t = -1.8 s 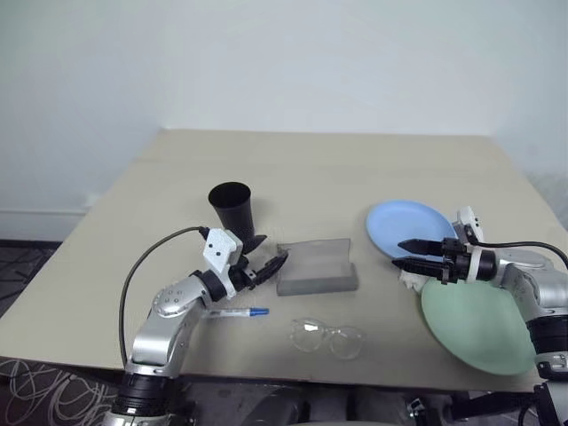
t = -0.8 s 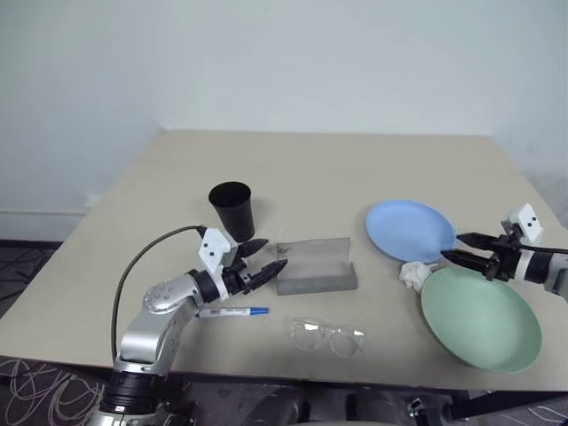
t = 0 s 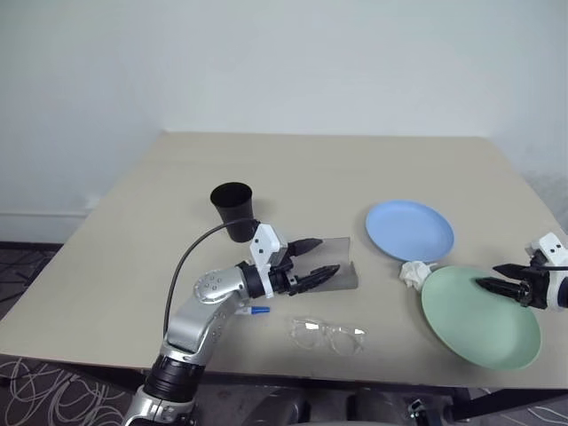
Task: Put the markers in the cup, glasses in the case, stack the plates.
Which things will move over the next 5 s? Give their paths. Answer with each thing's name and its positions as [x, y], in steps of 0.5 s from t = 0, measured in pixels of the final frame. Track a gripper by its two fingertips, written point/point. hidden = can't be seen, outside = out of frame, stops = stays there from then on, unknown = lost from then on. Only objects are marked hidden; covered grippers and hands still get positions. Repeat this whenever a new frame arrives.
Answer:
green plate: [481, 318] [472, 311] [473, 313] [476, 316] [475, 315] [466, 310] [454, 308] [423, 267] [403, 228] [400, 223] [396, 225]
crumpled white tissue: [417, 276] [415, 274] [415, 275] [416, 276] [416, 276] [412, 273] [409, 272] stops
blue-capped marker: [233, 311] [233, 311] [233, 311] [233, 311] [233, 311] [232, 311] [230, 313] [229, 315] [227, 317] stops
right gripper: [493, 268]/[475, 280] [484, 269]/[476, 274] [481, 266]/[474, 272] [478, 263]/[471, 270] [480, 269]/[473, 275] [480, 270]/[475, 275] [470, 262]/[465, 267] [447, 225]/[443, 229] [437, 200]/[432, 203] [443, 197]/[428, 202] [434, 217]/[419, 232]

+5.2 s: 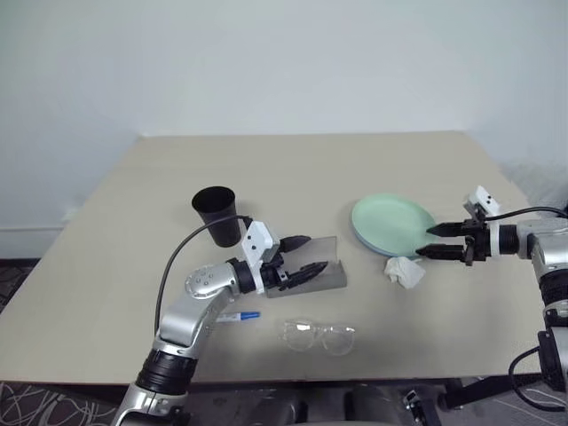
crumpled white tissue: [405, 272] [405, 272] [402, 272] [406, 273] [406, 273] [404, 273] [400, 264] [397, 242] [395, 225] stops
left gripper: [311, 238]/[328, 263] [311, 238]/[328, 263] [311, 238]/[328, 263] [311, 238]/[328, 263] [311, 238]/[328, 263] [311, 238]/[328, 263] [311, 238]/[328, 263] [311, 237]/[328, 262] [310, 237]/[327, 262] [309, 259]/[317, 287] [320, 296]/[314, 327]
right gripper: [426, 231]/[415, 251] [416, 258]/[409, 281] [413, 265]/[408, 272] [412, 244]/[409, 250] [414, 254]/[410, 267] [410, 261]/[404, 274] [408, 254]/[400, 267] [407, 234]/[398, 244] [407, 217]/[395, 230] [401, 218]/[390, 237] [374, 252]/[373, 276]

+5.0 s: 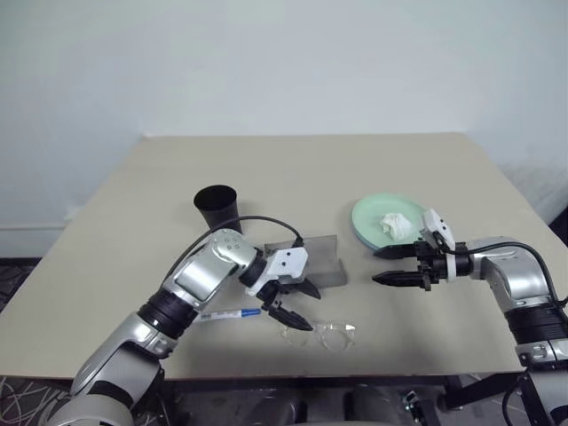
clear glasses: [319, 336] [319, 336] [320, 334] [322, 330] [326, 317] [316, 287] [306, 260] [304, 264] [303, 267] hidden hidden
left gripper: [320, 298]/[313, 329] [327, 309]/[320, 331] [325, 318]/[322, 328] [325, 318]/[323, 325] [327, 306]/[325, 311] [317, 279]/[316, 283] [309, 254]/[308, 258] [310, 233]/[309, 237] [308, 211]/[307, 215] [301, 243]/[300, 248] [290, 271]/[289, 276]
right gripper: [373, 254]/[372, 279] [371, 259]/[368, 283] [371, 259]/[367, 283] [372, 258]/[367, 282] [373, 253]/[367, 275] [380, 241]/[371, 261] [387, 229]/[375, 248] [385, 228]/[372, 248] [382, 228]/[370, 247] [380, 224]/[369, 245] [378, 222]/[368, 243]

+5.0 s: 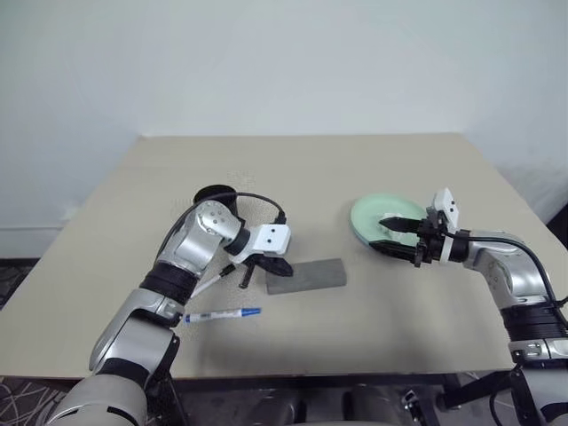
blue-capped marker: [222, 316] [222, 316] [222, 317] [224, 316] [233, 283] [211, 183] [205, 172] [204, 204] [202, 212] stops
left gripper: [293, 271]/[292, 275] [256, 282]/[253, 291] [240, 310]/[234, 331] [243, 306]/[240, 324] [248, 275]/[248, 282] [212, 169]/[220, 173] [203, 156]/[213, 159] [200, 158]/[223, 168] [201, 147]/[223, 167] [197, 225]/[212, 248] [199, 273]/[211, 291]
right gripper: [378, 222]/[368, 243] [374, 222]/[365, 243] [370, 224]/[360, 245] [370, 227]/[360, 248] [370, 227]/[360, 247] stops

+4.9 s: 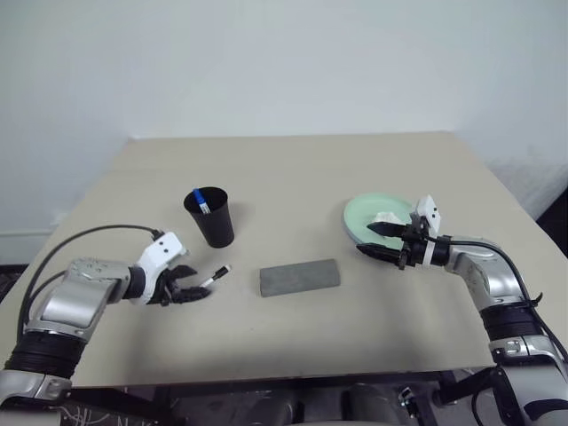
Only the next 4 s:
black-capped marker: [206, 283] [206, 282] [232, 225] [205, 157] [207, 154] [215, 179] hidden hidden hidden
left gripper: [198, 272]/[212, 292] [203, 280]/[208, 286] [228, 226]/[231, 233] [202, 159]/[209, 162] [204, 154]/[212, 156] [206, 155]/[220, 159] [200, 152]/[224, 160] [211, 191]/[239, 203] [227, 226]/[248, 241]

